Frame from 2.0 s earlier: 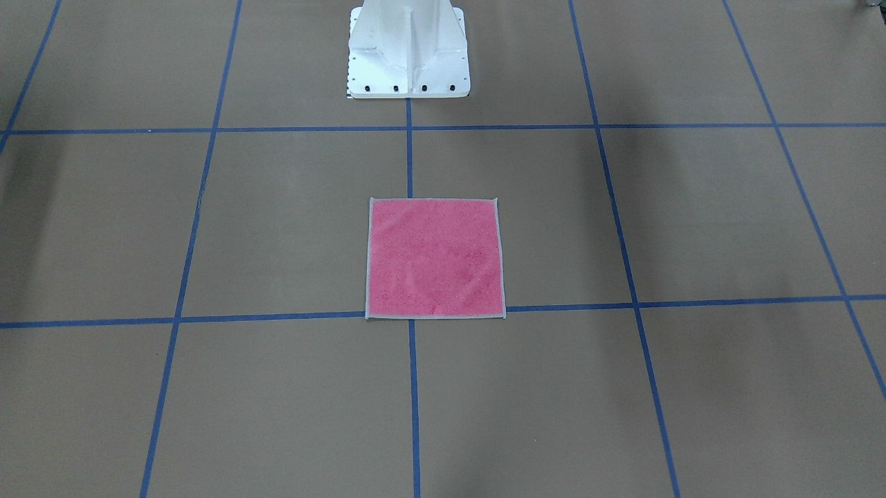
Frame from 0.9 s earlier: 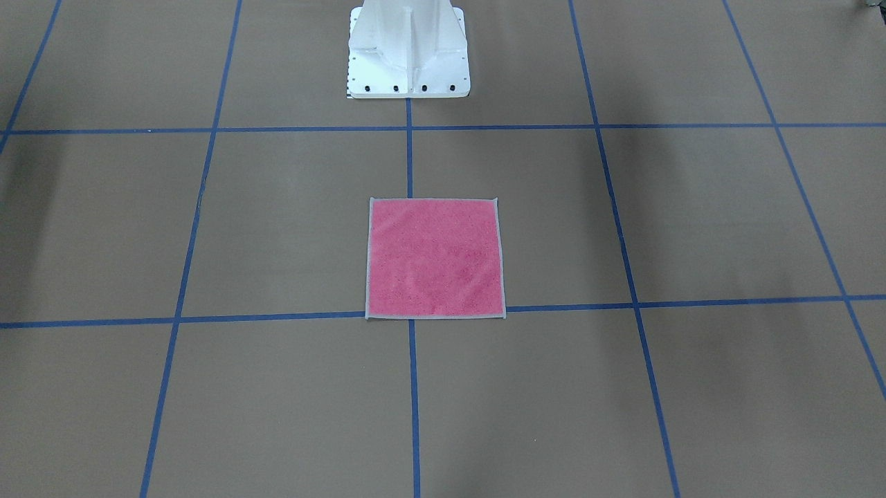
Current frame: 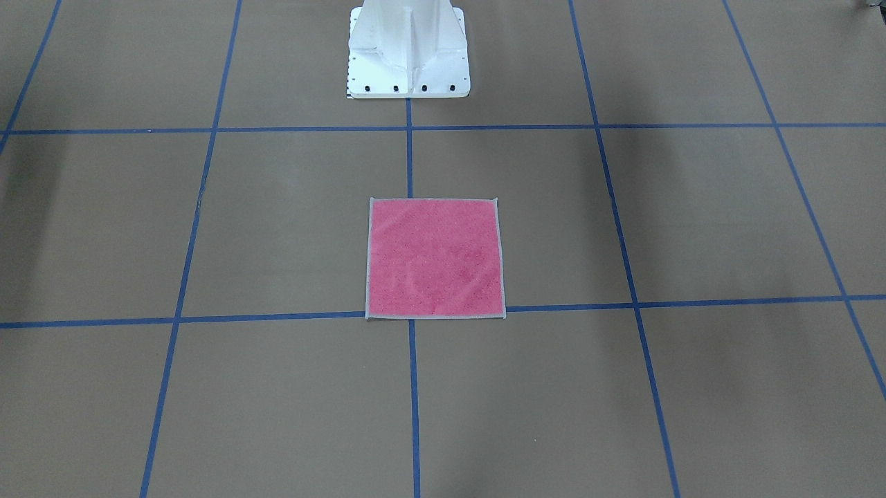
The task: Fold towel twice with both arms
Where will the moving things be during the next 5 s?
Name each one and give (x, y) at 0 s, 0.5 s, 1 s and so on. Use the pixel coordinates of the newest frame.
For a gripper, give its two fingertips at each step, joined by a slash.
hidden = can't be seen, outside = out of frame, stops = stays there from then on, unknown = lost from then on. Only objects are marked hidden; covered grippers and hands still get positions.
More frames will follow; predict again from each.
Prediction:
robot's left gripper: outside outside outside outside (875, 214)/(814, 209) (696, 220)/(642, 211) (599, 215)/(554, 211) (535, 218)/(497, 216) (512, 216)/(476, 216) (502, 216)/(469, 216) (495, 214)/(469, 214)
robot's right gripper: outside outside outside outside outside (76, 258)/(15, 259) (178, 252)/(127, 257) (224, 235)/(178, 243) (243, 227)/(198, 236) (248, 224)/(202, 234) (250, 223)/(205, 233)

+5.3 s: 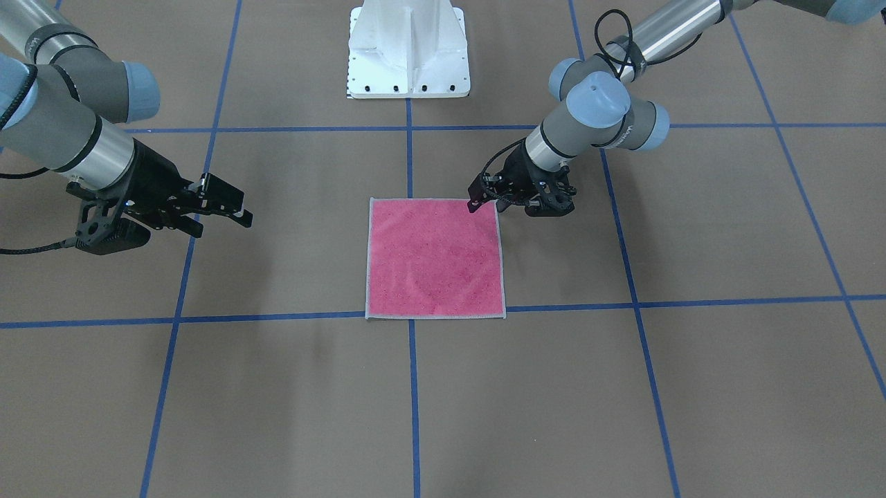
robot's left gripper: (495, 210)/(468, 210) (495, 205)/(468, 204) (496, 205)/(469, 205) (499, 206)/(472, 206) (497, 206)/(473, 207) (488, 207)/(476, 207) (480, 205)/(480, 205) (475, 195)/(474, 195) (466, 196)/(465, 196) (480, 219)/(480, 219) (488, 227)/(487, 227)
robot's right gripper: (250, 223)/(205, 233) (251, 223)/(205, 233) (251, 223)/(205, 233) (251, 223)/(205, 233) (250, 223)/(205, 233) (250, 223)/(205, 233) (250, 223)/(204, 233) (260, 221)/(215, 228) (320, 211)/(276, 215) (343, 207)/(300, 210) (362, 209)/(319, 209)

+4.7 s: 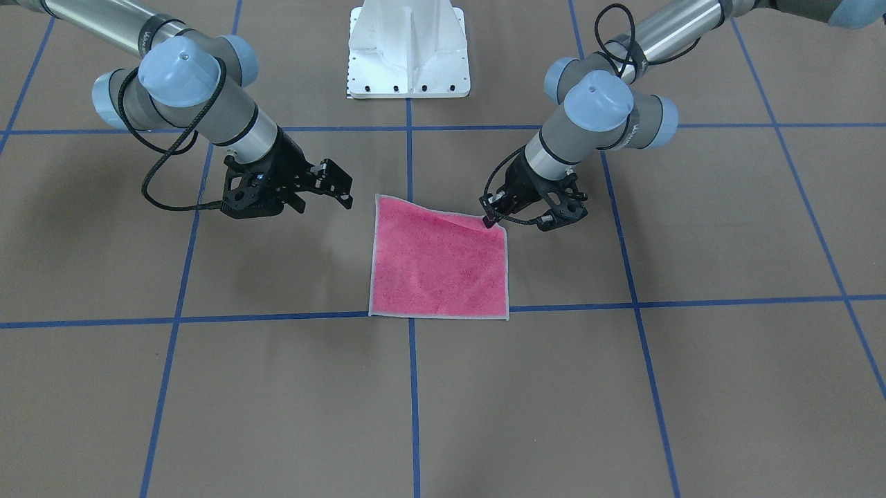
robot's left gripper: (485, 225)/(485, 225) (488, 227)/(488, 227) (487, 227)/(487, 227) (486, 227)/(486, 227) (486, 227)/(486, 227) (486, 228)/(486, 228) (487, 228)/(486, 228) (487, 229)/(486, 229) (487, 229)/(487, 229) (489, 235)/(489, 235) (493, 254)/(492, 254)
robot's right gripper: (349, 206)/(306, 210) (372, 210)/(331, 207) (395, 207)/(360, 195) (399, 208)/(368, 191) (400, 205)/(370, 187) (400, 204)/(374, 189) (398, 205)/(377, 193) (391, 200)/(388, 199) (387, 205)/(386, 205) (379, 223)/(379, 223) (389, 250)/(389, 250)

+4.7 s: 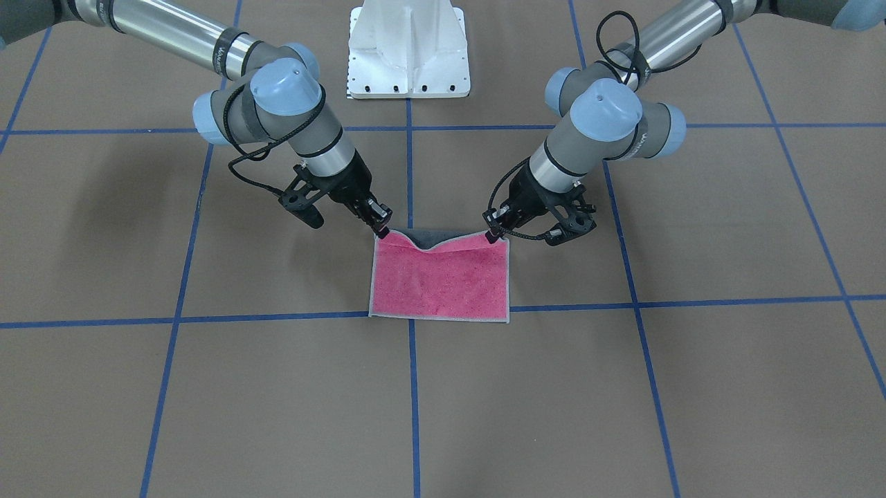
robot's left gripper: (489, 241)/(489, 241) (498, 261)/(497, 261) (497, 269)/(497, 269) (499, 283)/(499, 283) (503, 288)/(503, 288) (498, 291)/(498, 291) (499, 292)/(498, 292) (502, 291)/(495, 295) (516, 282)/(481, 300) (522, 287)/(486, 306) (570, 293)/(533, 314)
robot's right gripper: (384, 234)/(384, 234) (387, 257)/(387, 257) (381, 268)/(380, 268) (384, 270)/(384, 270) (378, 279)/(378, 279) (379, 285)/(379, 285) (380, 286)/(380, 286) (383, 292)/(380, 290) (389, 303)/(364, 284) (394, 289)/(360, 269) (389, 278)/(353, 259)

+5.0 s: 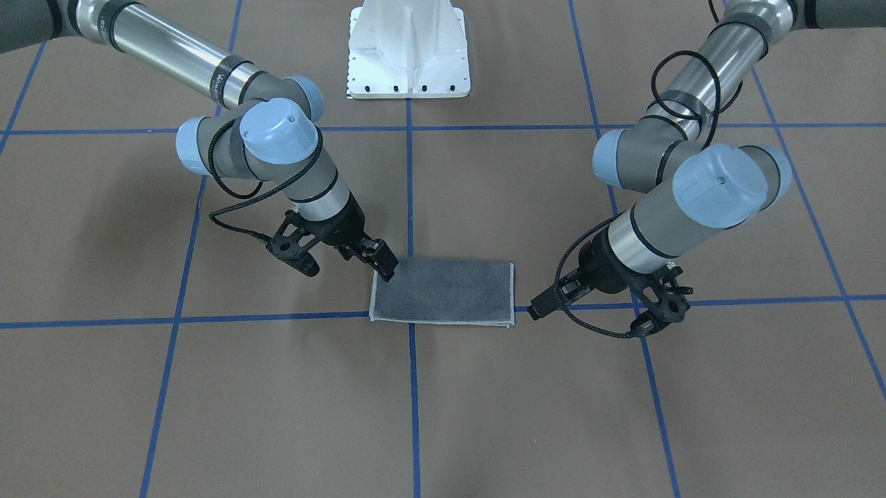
pink and grey towel: (443, 290) (443, 290) (443, 290) (443, 290) (442, 280) (438, 251) (435, 223) (446, 223) (457, 223) stops
robot's left gripper: (569, 293)/(532, 314) (578, 294)/(541, 315) (581, 294)/(544, 315) (583, 294)/(546, 315) (585, 296)/(548, 317) (588, 297)/(552, 319) (597, 296)/(562, 319) (603, 295)/(569, 317) (604, 295)/(569, 316) (600, 293)/(565, 314) (577, 257)/(539, 269)
robot's right gripper: (389, 279)/(353, 259) (397, 270)/(360, 253) (394, 272)/(364, 258) (384, 270)/(376, 266) (375, 257)/(375, 257) (370, 210)/(370, 210) (433, 163)/(433, 163) (479, 171)/(479, 171) (495, 172)/(483, 172) (506, 171)/(464, 170) (423, 206)/(378, 201)

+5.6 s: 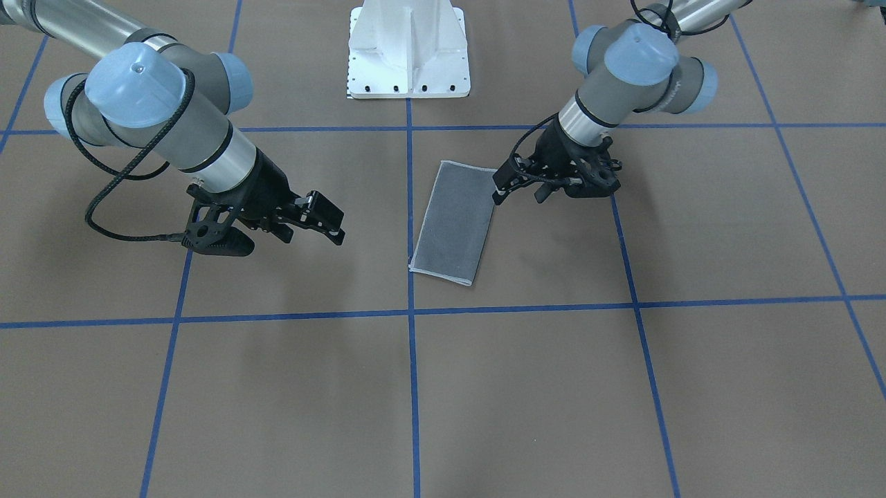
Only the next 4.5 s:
pink and grey towel: (457, 223) (457, 223) (457, 223) (457, 223) (457, 223) (453, 223) (448, 224) (449, 241) (451, 260) (453, 275)
robot's left gripper: (535, 202)/(496, 203) (517, 187)/(479, 186) (512, 186)/(478, 187) (508, 186)/(479, 187) (501, 184)/(479, 184) (488, 184)/(486, 184) (463, 175)/(463, 175) (438, 183)/(437, 183) (454, 235)/(453, 235) (462, 258)/(461, 259)
robot's right gripper: (342, 240)/(295, 238) (326, 249)/(278, 248) stops

